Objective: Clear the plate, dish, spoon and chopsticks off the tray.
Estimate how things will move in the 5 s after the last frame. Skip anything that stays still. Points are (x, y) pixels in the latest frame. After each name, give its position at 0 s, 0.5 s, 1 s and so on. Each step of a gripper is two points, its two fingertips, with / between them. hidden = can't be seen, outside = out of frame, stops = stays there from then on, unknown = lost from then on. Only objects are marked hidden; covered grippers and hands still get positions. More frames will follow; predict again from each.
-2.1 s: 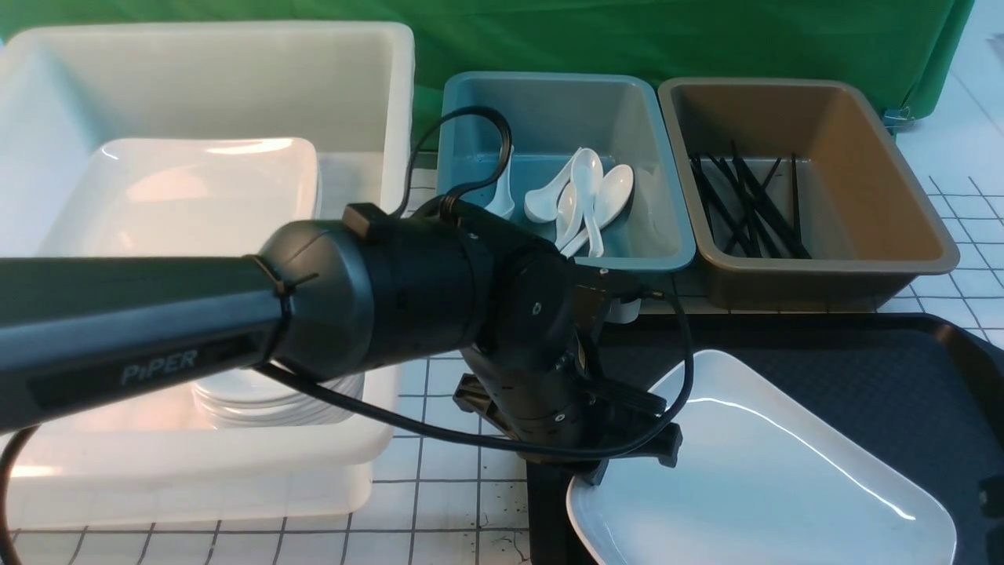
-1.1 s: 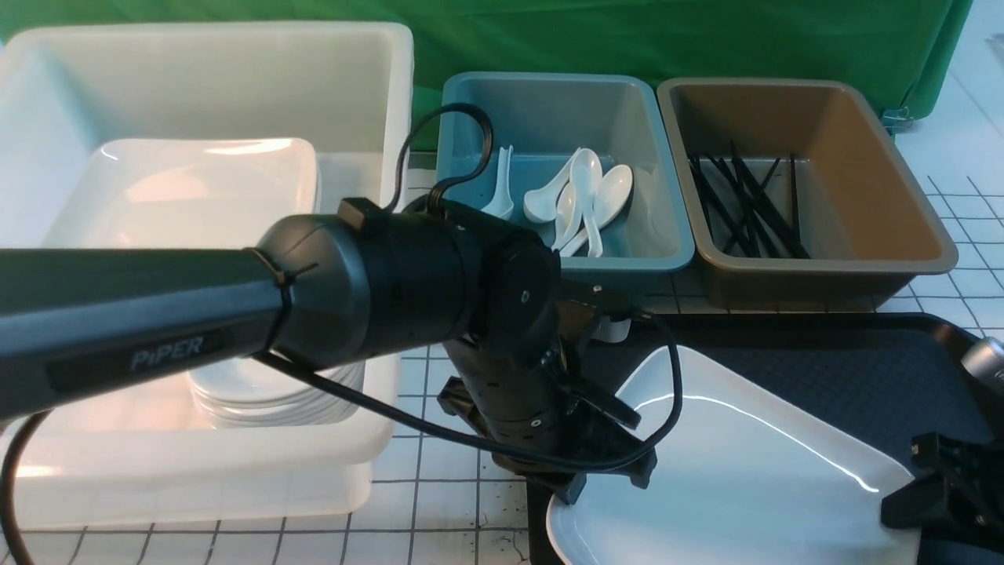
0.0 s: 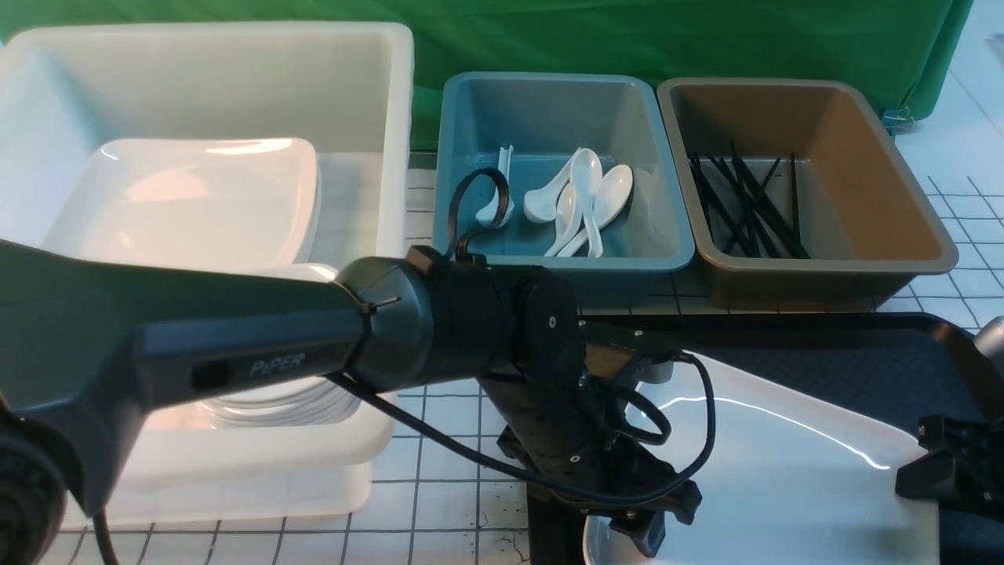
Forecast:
white square plate: (764, 499) (776, 490) (810, 456) (851, 398) (817, 358) (755, 283) (690, 198) (596, 147) (501, 96) (360, 53) (208, 112)
robot's left gripper: (614, 525)/(662, 545) (626, 527)/(665, 543) (694, 482)/(714, 490) (718, 424)/(740, 432) (658, 391)/(665, 394) (647, 355)/(654, 358) (540, 289)/(548, 291) (521, 278)/(527, 279) (458, 169)/(463, 167) (239, 138)/(245, 135) (70, 88)/(73, 86)
robot's right gripper: (904, 496)/(917, 502) (905, 490)/(919, 497) (925, 465)/(944, 472) (978, 348)/(998, 353) (984, 320)/(1002, 323) (980, 281)/(998, 284) (844, 120)/(860, 121) (817, 85)/(830, 88) outside outside (115, 171)/(116, 172)

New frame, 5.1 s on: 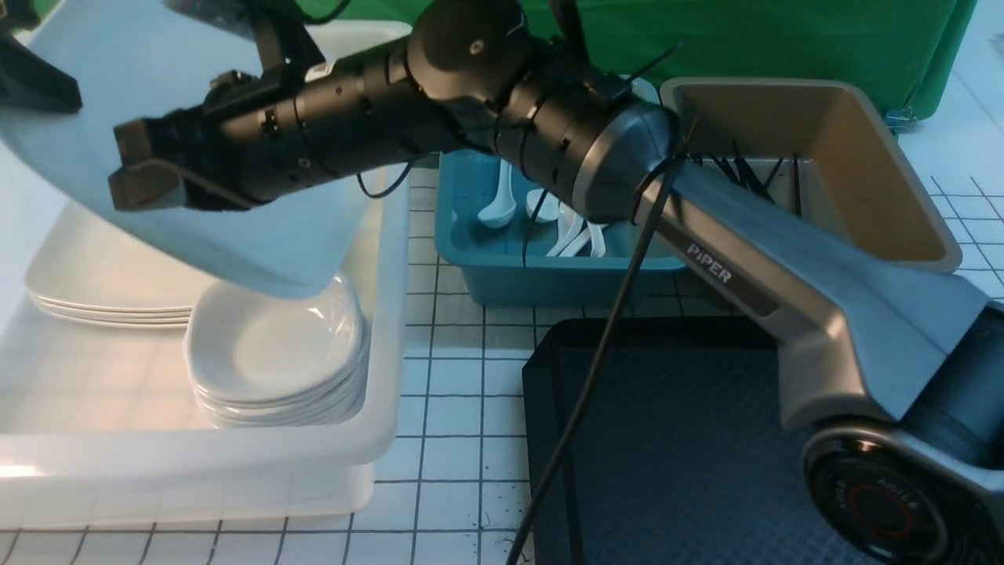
white square plate: (180, 129) (144, 149) (121, 137) (147, 174) (147, 184) (163, 202) (176, 217) stops
robot's left gripper: (65, 94)/(68, 92) (17, 90)/(20, 89) outside (12, 159)/(14, 156) (14, 184)/(30, 175) (5, 227)/(63, 205) (14, 143)/(37, 133) (94, 195)/(94, 195) (64, 274)/(64, 275) (48, 162)/(49, 162) (166, 165)/(166, 164)
robot's right gripper: (118, 187)/(119, 187) (194, 216)/(195, 216) (264, 138)/(265, 138) (409, 63)/(411, 62) (670, 16)/(672, 15) (807, 13)/(809, 12) outside outside outside outside outside

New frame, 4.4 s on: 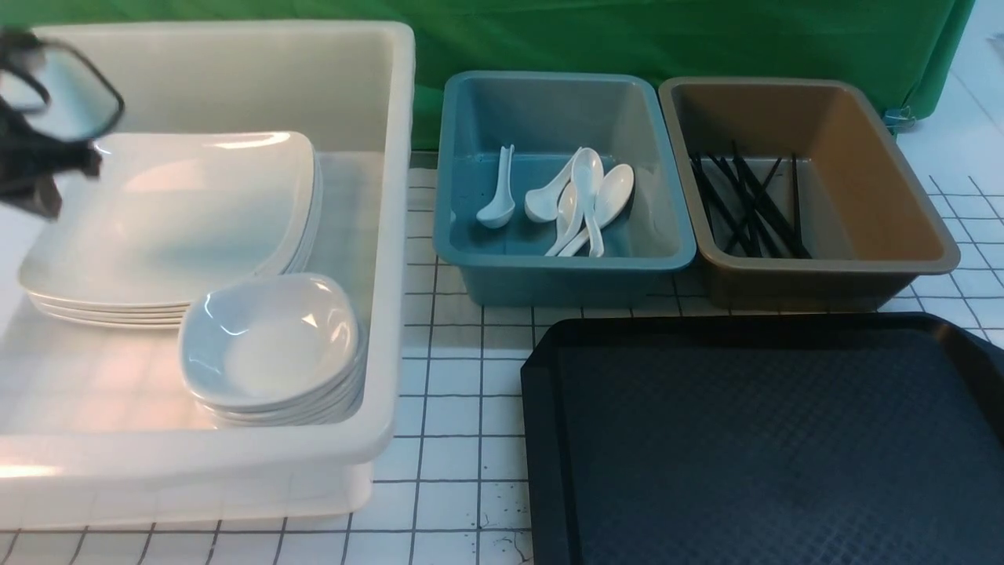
robot's left gripper: (52, 195)/(53, 195) (154, 155)/(154, 155) (182, 217)/(183, 216) (176, 200)/(177, 200) (176, 200)/(176, 199) (174, 200)/(175, 200) (184, 191)/(185, 191) (337, 284)/(337, 284) (208, 319)/(209, 319) (41, 376)/(42, 376) (57, 431)/(59, 431)
robot's right gripper: outside outside outside outside (973, 456)/(983, 447) outside outside outside stops

